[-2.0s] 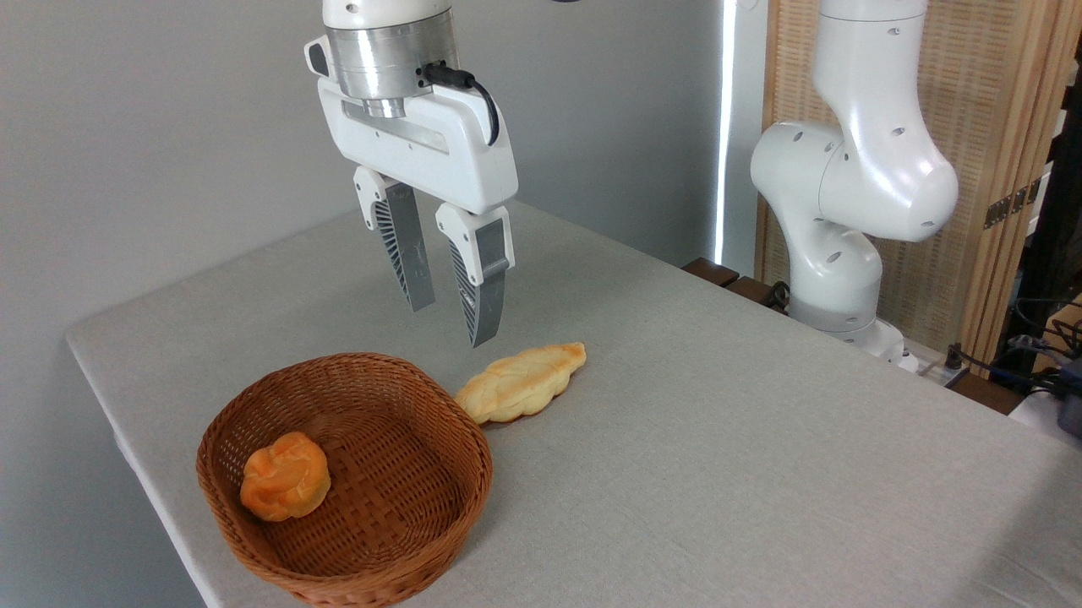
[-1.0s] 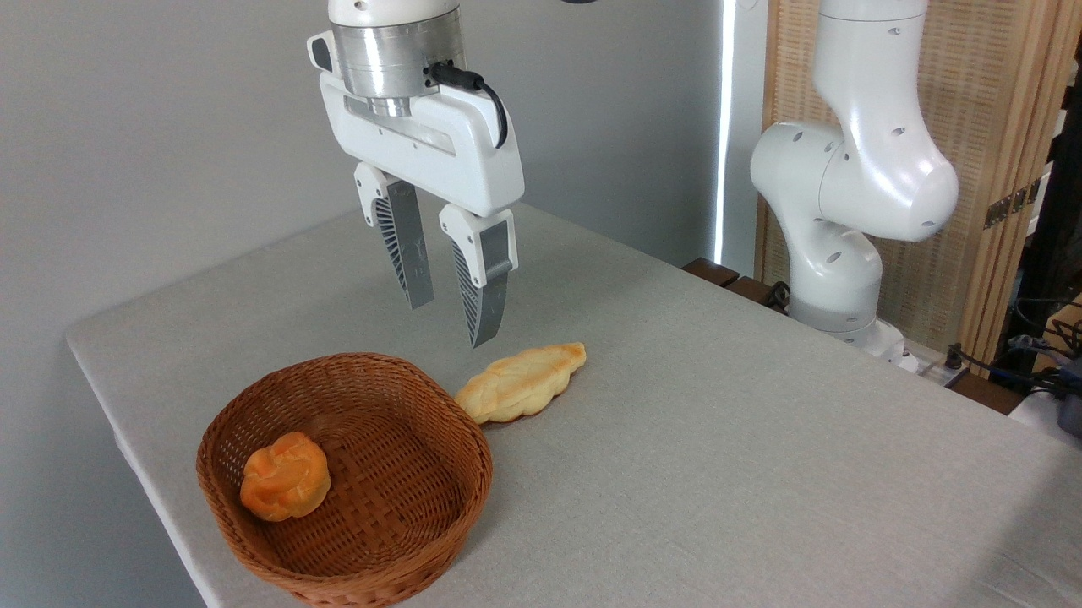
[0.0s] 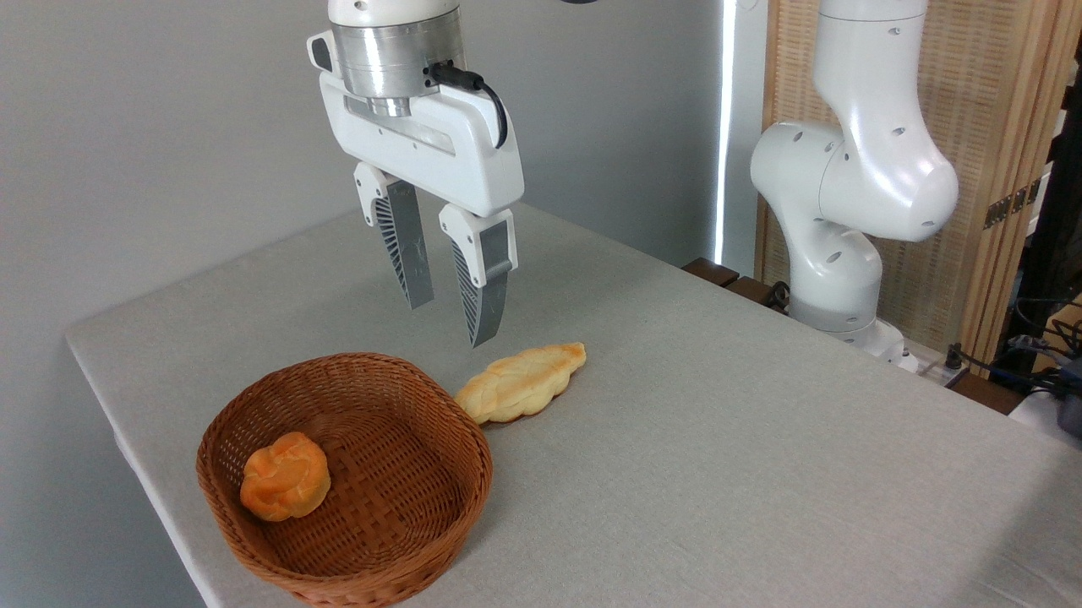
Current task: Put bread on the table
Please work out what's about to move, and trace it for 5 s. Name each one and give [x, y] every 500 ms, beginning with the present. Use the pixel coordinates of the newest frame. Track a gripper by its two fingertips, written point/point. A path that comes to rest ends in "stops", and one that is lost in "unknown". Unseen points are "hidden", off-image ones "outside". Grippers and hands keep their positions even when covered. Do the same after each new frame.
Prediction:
robot gripper: [423, 306]/[484, 341] [325, 321]/[396, 358] [236, 370]/[294, 417] [260, 403]/[283, 456] [279, 426]/[291, 475] [290, 448]/[299, 490] [299, 466]/[304, 502] [298, 464]/[303, 500] [294, 459]/[301, 495] [292, 453]/[297, 489] [291, 451]/[296, 486]

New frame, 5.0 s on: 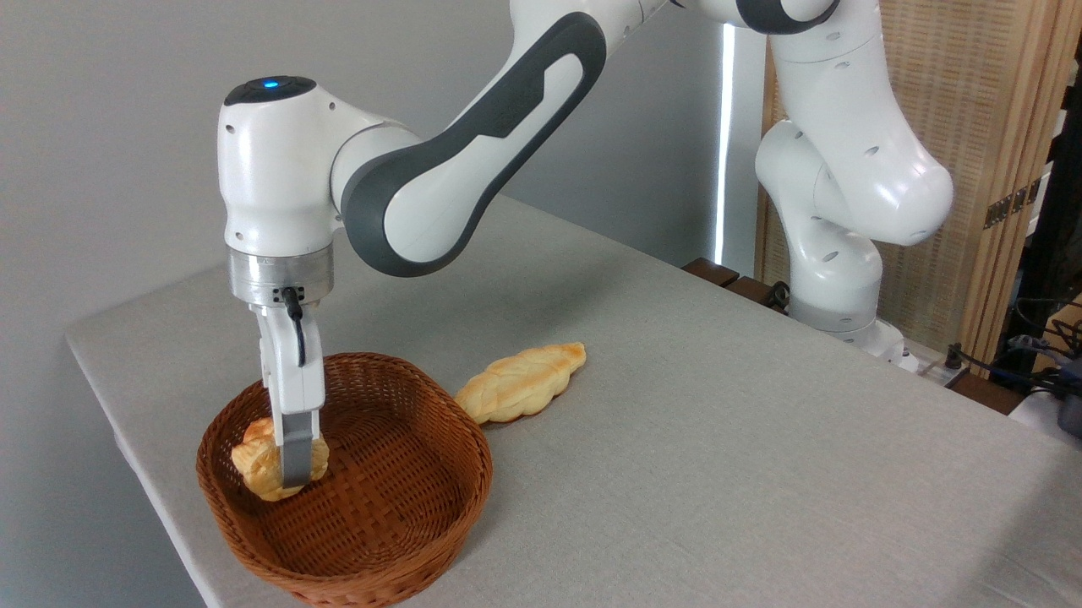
round orange bread roll: [279, 458] [270, 444] [320, 356] [400, 312] [480, 325] [517, 343] [555, 456] [578, 476] stops
robot gripper: [291, 451]/[296, 486] [279, 437]/[287, 471] [326, 353]/[341, 383] [403, 310]/[422, 336] [481, 323]/[503, 349] [515, 339]/[545, 368] [525, 351]/[556, 374] [503, 337]/[553, 371] [441, 310]/[502, 340] [393, 301]/[455, 331] [395, 302]/[458, 333]

